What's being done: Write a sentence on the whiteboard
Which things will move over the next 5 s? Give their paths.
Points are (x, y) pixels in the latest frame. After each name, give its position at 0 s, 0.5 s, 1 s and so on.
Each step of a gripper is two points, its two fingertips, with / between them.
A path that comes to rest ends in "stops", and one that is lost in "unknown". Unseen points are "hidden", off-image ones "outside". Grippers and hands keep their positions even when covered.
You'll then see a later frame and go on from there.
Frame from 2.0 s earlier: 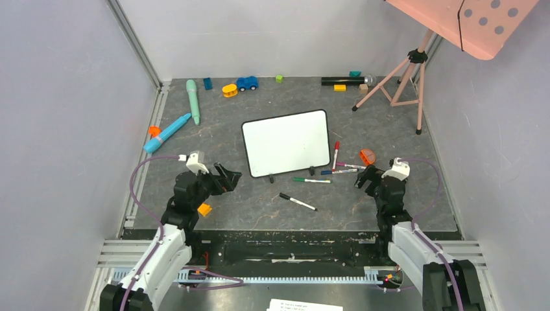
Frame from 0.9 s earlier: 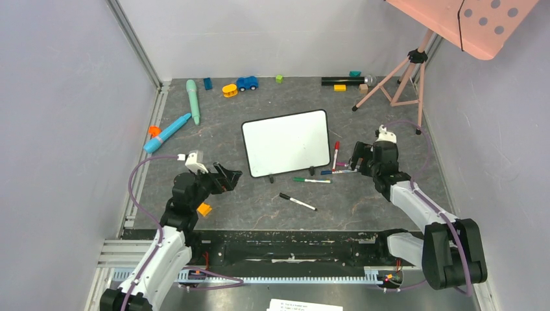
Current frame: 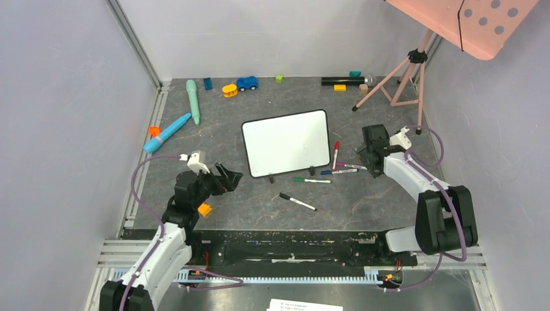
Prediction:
magenta marker: (352, 166) (352, 166) (354, 169) (357, 156) (331, 150) (317, 147) (309, 149) (304, 148) (299, 157) (298, 169) (298, 180)
magenta marker cap: (340, 164) (340, 164) (345, 171) (351, 163) (330, 164) (317, 164) (309, 167) (305, 166) (294, 173) (290, 182) (289, 190)
blue marker: (339, 172) (339, 172) (340, 189) (341, 197) stops
robot's left gripper: (224, 177)/(240, 174) (224, 177)/(240, 174) (224, 177)/(240, 174) (227, 177)/(243, 175) (261, 174)/(273, 182) (289, 169)/(297, 179) (303, 165)/(308, 172) (309, 171)/(309, 171) (294, 176)/(294, 176) (290, 193)/(290, 193) (288, 196)/(288, 196)
robot's right gripper: (361, 153)/(372, 168) (360, 158)/(369, 171) (366, 166)/(366, 166) (370, 144)/(370, 144) (330, 134)/(330, 134) (317, 134)/(317, 134) (308, 136)/(308, 136) (303, 135)/(303, 135) (297, 142)/(308, 129) (299, 169)/(308, 157) (293, 181)/(298, 173)

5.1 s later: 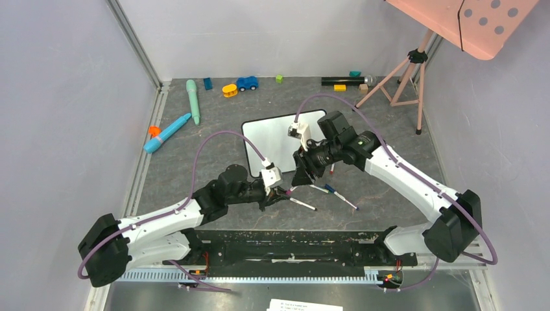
magenta marker: (298, 183) (297, 185) (298, 185) (298, 184) (298, 183) (298, 181) (312, 161) (325, 151) (337, 153) (342, 152) (345, 157)
magenta marker cap: (289, 192) (287, 194) (287, 195) (285, 195) (284, 196) (284, 194) (274, 205) hidden hidden (234, 185) (234, 185)
robot's left gripper: (288, 195)/(288, 195) (287, 198)/(287, 198) (286, 199)/(286, 199) (286, 185)/(290, 197) (287, 189)/(290, 197) (289, 194)/(289, 194) (278, 206)/(278, 206) (254, 188)/(254, 188) (226, 183)/(226, 183) (223, 184)/(237, 176) (224, 176)/(241, 168)
robot's right gripper: (292, 183)/(296, 176) (291, 189)/(294, 183) (292, 189)/(293, 188) (292, 189)/(293, 188) (292, 190)/(292, 189) (293, 186)/(293, 185) (307, 160)/(307, 159) (318, 150)/(319, 149) (330, 150)/(331, 150) (335, 149)/(336, 149) (337, 151)/(339, 151)

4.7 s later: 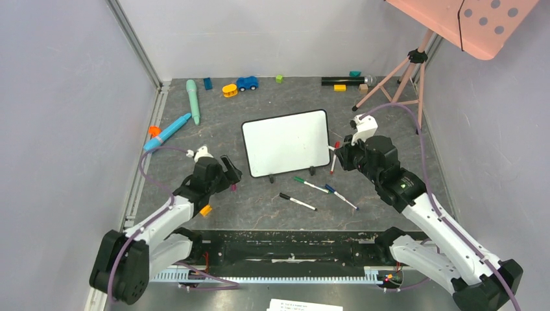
magenta marker: (344, 152) (346, 160) (349, 167) (351, 167) (356, 166) (355, 159) (348, 150) stops
robot's left gripper: (222, 182)/(239, 173) (225, 178)/(242, 170) (232, 180)/(248, 174) (233, 176)/(248, 171) (237, 166)/(253, 163) (238, 156)/(253, 157) (227, 145)/(240, 144) (240, 132)/(248, 135) (247, 130)/(251, 133) (249, 130)/(252, 132) (252, 132)/(252, 132)
robot's right gripper: (336, 149)/(338, 149) (338, 155)/(339, 155) (345, 163)/(346, 163) (343, 164)/(344, 163) (352, 161)/(353, 162) (346, 154)/(347, 154) (343, 145)/(344, 145) stops

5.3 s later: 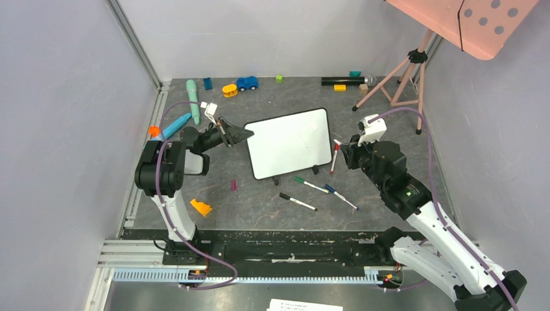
whiteboard: (288, 143) (293, 144) (296, 147) stops
magenta marker: (348, 149) (348, 149) (334, 152) (320, 154) (298, 153) (280, 151) (278, 149) (275, 149) (273, 148) (272, 146) (270, 144)
robot's left gripper: (254, 132)/(254, 132) (259, 133)/(259, 133) (265, 137)/(265, 137) (266, 139)/(266, 139) (266, 139)/(266, 139) (266, 139)/(266, 139) (265, 139)/(265, 139) stops
robot's right gripper: (342, 144)/(343, 144) (341, 145)/(343, 144) (340, 145)/(341, 145) (325, 150)/(326, 149) (290, 150)/(291, 150) (280, 149)/(281, 148) (278, 144)/(279, 143) (275, 142)/(277, 141) (274, 140)/(275, 139) stops

